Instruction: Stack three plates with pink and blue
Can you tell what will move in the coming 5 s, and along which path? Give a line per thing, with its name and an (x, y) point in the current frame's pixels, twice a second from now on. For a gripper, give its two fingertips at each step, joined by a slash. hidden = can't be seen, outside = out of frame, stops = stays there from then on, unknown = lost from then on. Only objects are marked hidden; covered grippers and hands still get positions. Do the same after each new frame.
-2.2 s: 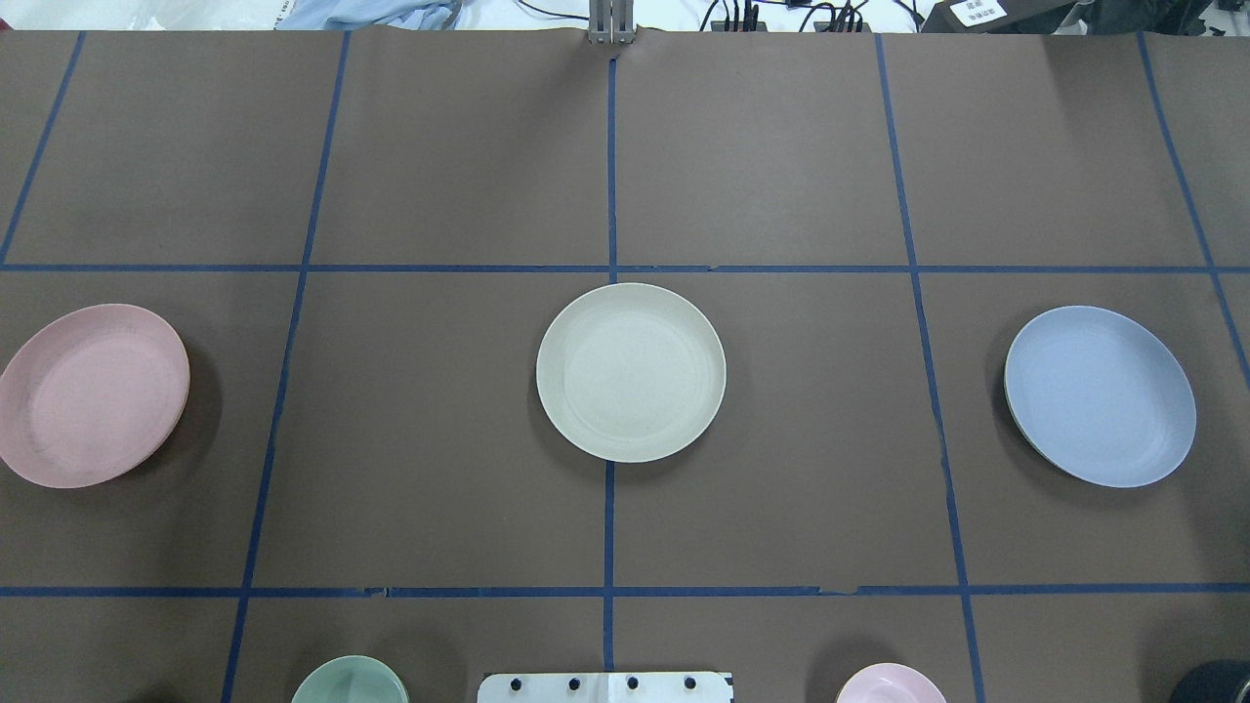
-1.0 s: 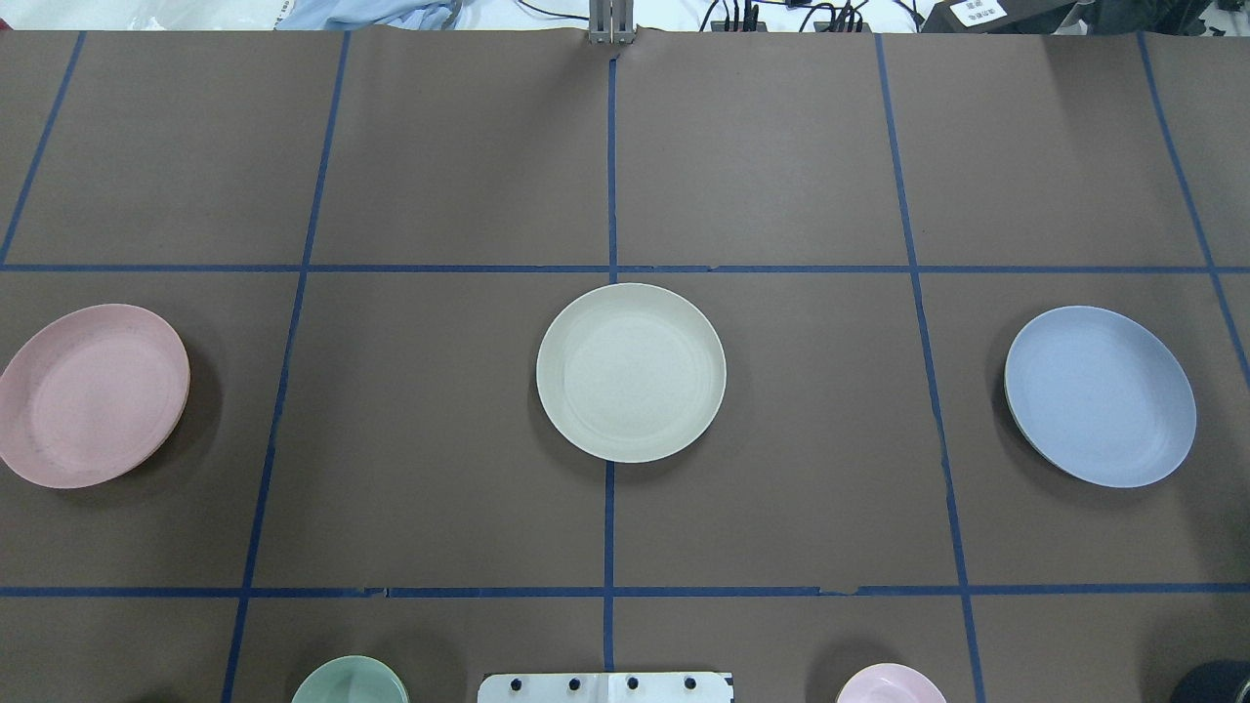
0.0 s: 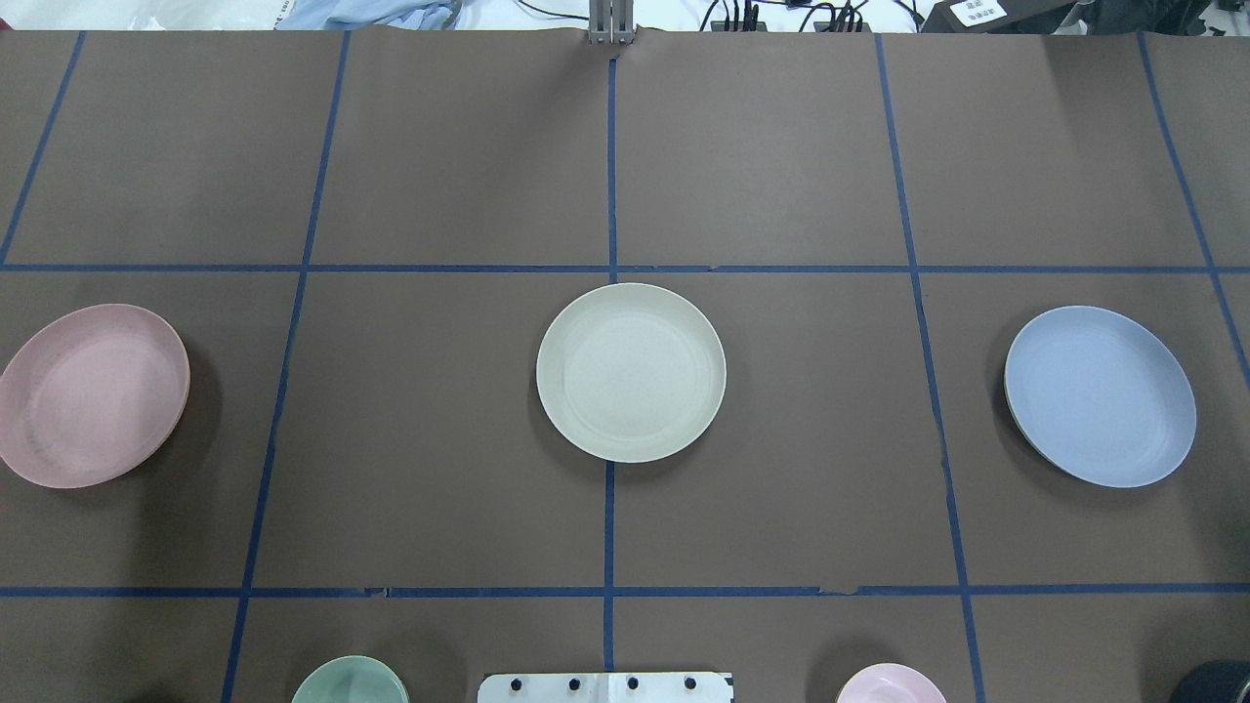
pink plate: (92, 394) (92, 394) (92, 394) (93, 394) (99, 394) (100, 394) (114, 368) (164, 287) (221, 230) (237, 224) (244, 221)
robot's left gripper: outside outside/(55, 372) outside/(54, 381) (9, 386)/(48, 388) (23, 387)/(34, 388) (22, 386)/(25, 387) (18, 363)/(20, 362) (61, 292)/(64, 291) (113, 252)/(116, 250) (129, 248)/(132, 246) (132, 245)/(135, 244)
robot's right gripper: outside outside outside outside outside outside outside outside (1181, 328)/(1243, 320) (1158, 353)/(1216, 345) (1152, 370)/(1199, 364)

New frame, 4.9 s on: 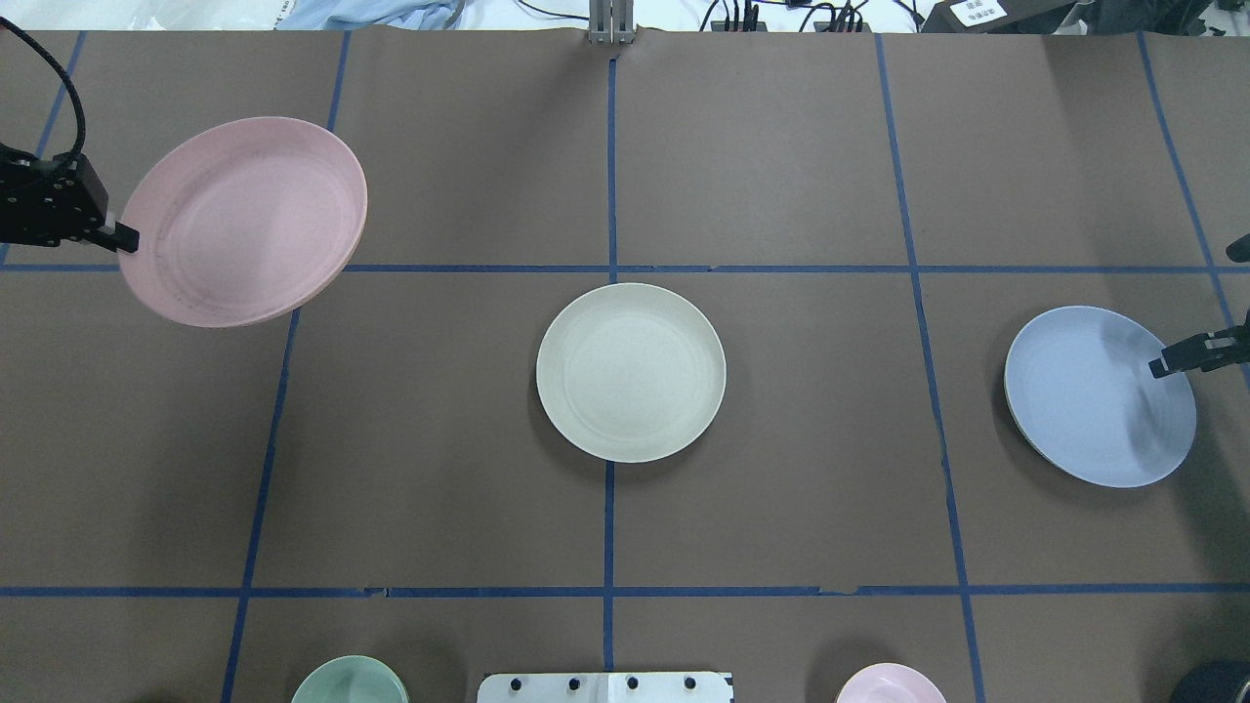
pink plate: (242, 221) (261, 222) (280, 222) (385, 252) (494, 297) (556, 333) (583, 346) (610, 360) (629, 369) stops
blue plate: (1100, 394) (1091, 388) (1082, 382) (1098, 346) (1096, 308) (1074, 277) (1044, 257) (1013, 238) (960, 234) (853, 265) (749, 299)
robot's left gripper: (132, 246)/(135, 244) (134, 244)/(137, 242) (154, 246)/(157, 245) (279, 281)/(282, 280) (391, 326)/(394, 325) (475, 372)/(478, 370) (525, 380)/(528, 378) (541, 384)/(544, 382) (521, 401)/(554, 383) (429, 373)/(491, 342) (344, 319)/(406, 297)
robot's right gripper: (1152, 369)/(1199, 363) (1168, 371)/(1172, 370) (1161, 366)/(1164, 366) (1178, 332)/(1181, 332) (1175, 298)/(1177, 299) (1159, 269)/(1161, 269) (1133, 245)/(1135, 246) (1101, 240)/(1103, 241) (1060, 236)/(1063, 237) (951, 249)/(954, 250) (843, 305)/(846, 305)

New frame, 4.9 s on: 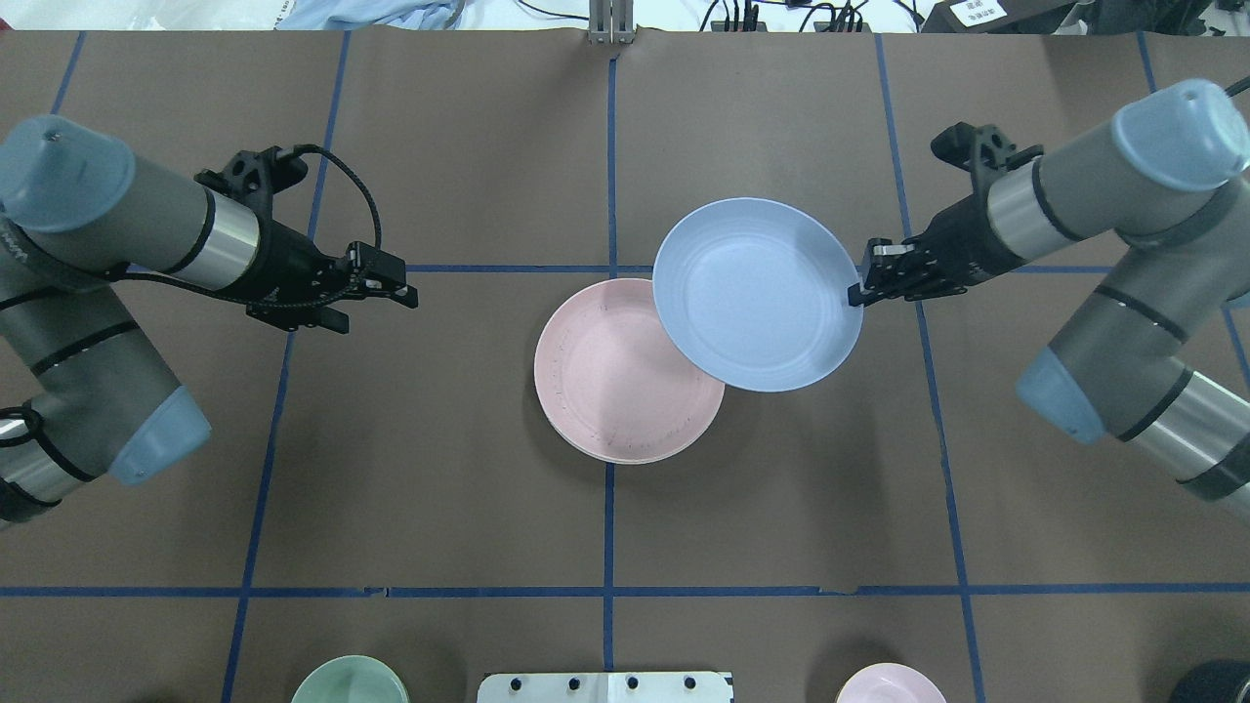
blue plate: (758, 293) (680, 345) (638, 375) (629, 373) stops
robot's left gripper: (353, 324)/(415, 301) (300, 300)/(363, 280) (260, 296)/(324, 278) (251, 297)/(315, 279) (233, 296)/(297, 278) (95, 258)/(162, 256) outside outside outside outside outside
robot's right gripper: (854, 297)/(857, 298) (766, 345)/(769, 345) (731, 370)/(734, 371) (718, 362)/(728, 363) (715, 314)/(776, 323) (833, 245)/(901, 255) (1042, 257)/(1113, 243) (1221, 295)/outside outside outside outside

